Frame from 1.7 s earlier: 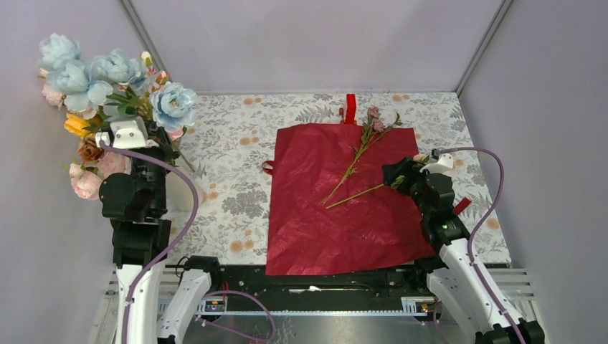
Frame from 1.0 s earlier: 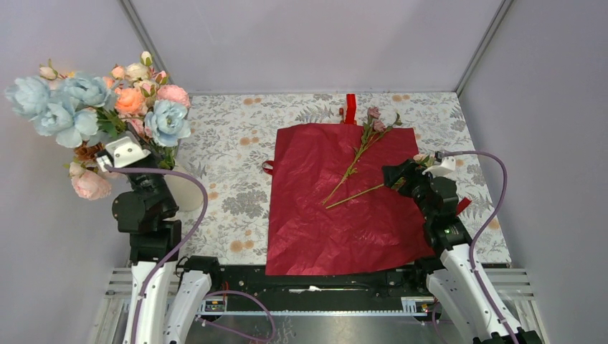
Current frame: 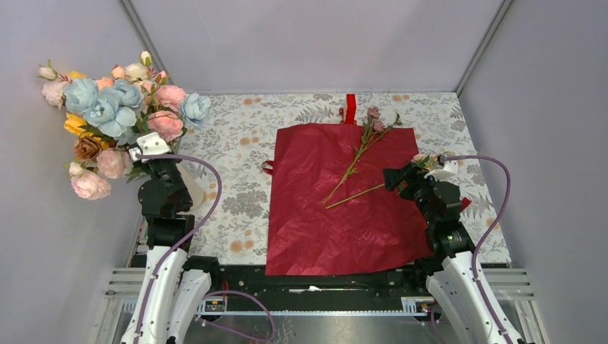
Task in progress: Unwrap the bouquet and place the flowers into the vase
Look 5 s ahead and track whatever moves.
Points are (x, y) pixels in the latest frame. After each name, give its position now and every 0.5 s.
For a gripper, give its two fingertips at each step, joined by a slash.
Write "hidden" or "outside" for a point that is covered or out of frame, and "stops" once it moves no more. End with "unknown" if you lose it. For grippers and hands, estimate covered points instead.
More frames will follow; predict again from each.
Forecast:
light blue flower stem: (127, 118) (132, 119) (137, 121) (144, 125) (141, 130) (133, 136) (137, 138) (144, 140) (147, 143) (149, 146) (151, 147)
robot's left gripper: (148, 131)/(149, 131) (155, 143)/(156, 143) (156, 149)/(157, 148) (156, 152)/(158, 151) (148, 156)/(158, 151) (149, 152)/(150, 151) (157, 156)/(158, 155) (164, 162)/(164, 162) (164, 168)/(172, 164) (153, 175)/(179, 163) (168, 177)/(197, 165)

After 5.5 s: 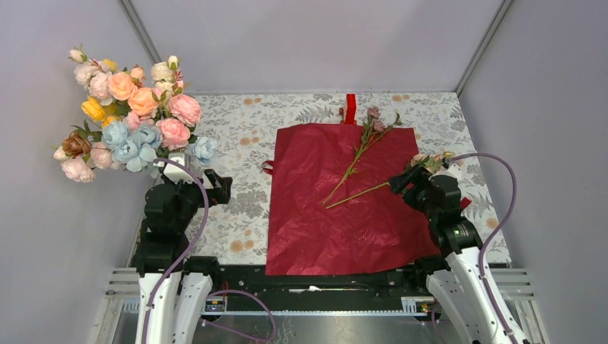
peach rose stem: (397, 179) (397, 179) (397, 179) (397, 179) (396, 174) (397, 175) (400, 178) (405, 173) (412, 166) (395, 142) (332, 138)
robot's left gripper: (203, 179)/(230, 177) (214, 179)/(241, 181) (213, 179)/(241, 181) (213, 179)/(241, 181) (213, 179)/(241, 182) (213, 179)/(241, 182) (213, 179)/(241, 182) (213, 179)/(241, 182) (226, 181)/(252, 187) (254, 185)/(275, 194) (282, 174)/(295, 186)
robot's right gripper: (391, 179)/(407, 189) (389, 187)/(398, 198) (388, 181)/(397, 192) (388, 182)/(391, 186) (391, 182)/(391, 182) (389, 171)/(393, 177) (389, 176)/(393, 182) (389, 181)/(389, 182) (398, 176)/(398, 176) (389, 161)/(389, 161) (320, 171)/(320, 171)

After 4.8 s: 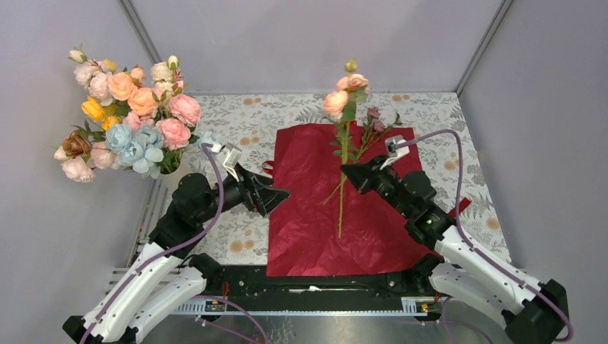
light blue flower stem: (154, 150) (154, 150) (154, 150) (154, 150) (154, 150) (153, 150) (149, 150) (144, 150) (140, 150) stops
peach rose stem: (345, 136) (301, 144) (281, 149) (280, 150) (272, 144) (253, 132) (211, 125) (184, 121) (162, 111) (151, 104) (153, 107)
robot's left gripper: (275, 180)/(290, 191) (289, 167)/(297, 178) (294, 171)/(296, 176) (297, 174)/(297, 175) (297, 175)/(297, 176) (263, 158)/(264, 159) (222, 148)/(223, 148) (203, 147)/(204, 147) (165, 131)/(167, 131) (168, 120)/(170, 120) (170, 127)/(172, 127)
robot's right gripper: (342, 165)/(342, 165) (295, 183)/(295, 183) (292, 189)/(292, 189) (292, 191)/(292, 191) (293, 191)/(296, 183) (316, 179)/(335, 164) (371, 156)/(397, 158) (373, 163)/(396, 168) (373, 164)/(395, 169) (373, 168)/(396, 173) (375, 169)/(397, 174)

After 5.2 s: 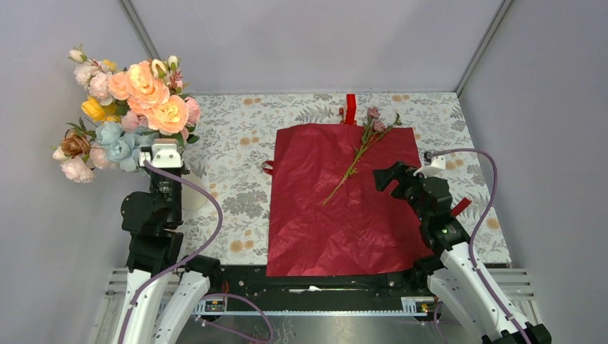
light blue flower stem: (136, 150) (135, 150) (132, 150) (129, 149) (125, 149) (122, 151) (120, 152) (119, 151) (115, 155) (112, 159) (110, 163)
peach rose stem: (155, 109) (148, 114) (141, 119) (136, 124) (136, 127) (131, 132) (124, 135) (119, 135) (113, 142) (116, 149) (124, 153)
robot's left gripper: (169, 129)/(170, 129) (166, 137)/(168, 136) (164, 141)/(166, 141) (161, 145)/(163, 145) (160, 147)/(161, 146) (159, 148)/(160, 148) (154, 150)/(156, 149) (153, 146)/(154, 146) (152, 153)/(153, 152) (150, 162)/(151, 161) (151, 172)/(158, 167)

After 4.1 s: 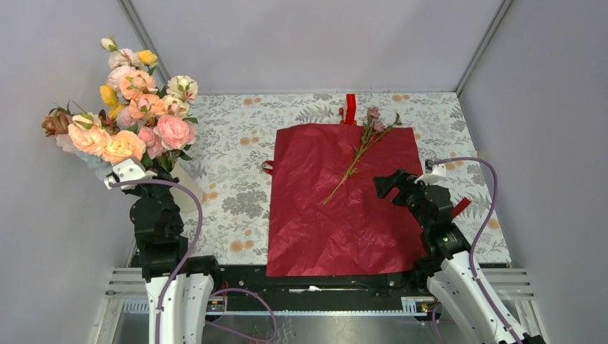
light blue flower stem: (114, 157) (111, 161) (109, 164) (106, 168) (108, 170) (109, 171) stops
peach rose stem: (111, 145) (118, 150) (126, 155) (133, 159) (134, 161) (136, 162) stops
robot's left gripper: (150, 156)/(152, 155) (149, 164)/(153, 162) (151, 174)/(161, 168) (149, 179)/(171, 167) (151, 185)/(181, 169) (172, 184)/(201, 173) (191, 181)/(222, 178) (208, 176)/(237, 177) (234, 176)/(260, 184) (231, 172)/(257, 179) (230, 172)/(256, 179)
robot's right gripper: (375, 177)/(396, 181) (375, 178)/(396, 181) (375, 178)/(396, 181) (375, 178)/(396, 182) (375, 179)/(396, 183) (375, 179)/(397, 182) (374, 178)/(395, 182) (371, 178)/(392, 183) (370, 172)/(386, 179) (353, 156)/(368, 161) (353, 160)/(365, 164)

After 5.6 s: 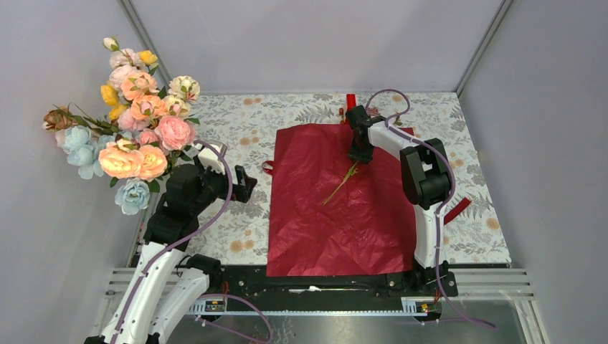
dusty pink rose stem: (361, 153) (363, 157) (371, 163) (375, 147) (316, 136) (275, 149) (270, 154) (270, 156) (267, 145) (244, 130) (207, 119)
robot's left gripper: (229, 172)/(256, 179) (229, 172)/(255, 179) (231, 173)/(258, 181) (246, 176)/(269, 186) (277, 167)/(290, 184) (286, 162)/(288, 184) (286, 162)/(286, 177) (289, 166)/(289, 168) (286, 162)/(286, 163) (255, 145)/(256, 146) (207, 131)/(208, 131)
robot's right gripper: (356, 162)/(362, 163) (361, 163)/(361, 163) (371, 168)/(371, 168) (370, 160)/(370, 160) (319, 168)/(319, 168) (290, 189)/(290, 189) (287, 195)/(287, 195) (287, 196)/(287, 196) (293, 194)/(296, 181) (316, 173)/(337, 161) (352, 163)/(373, 163)

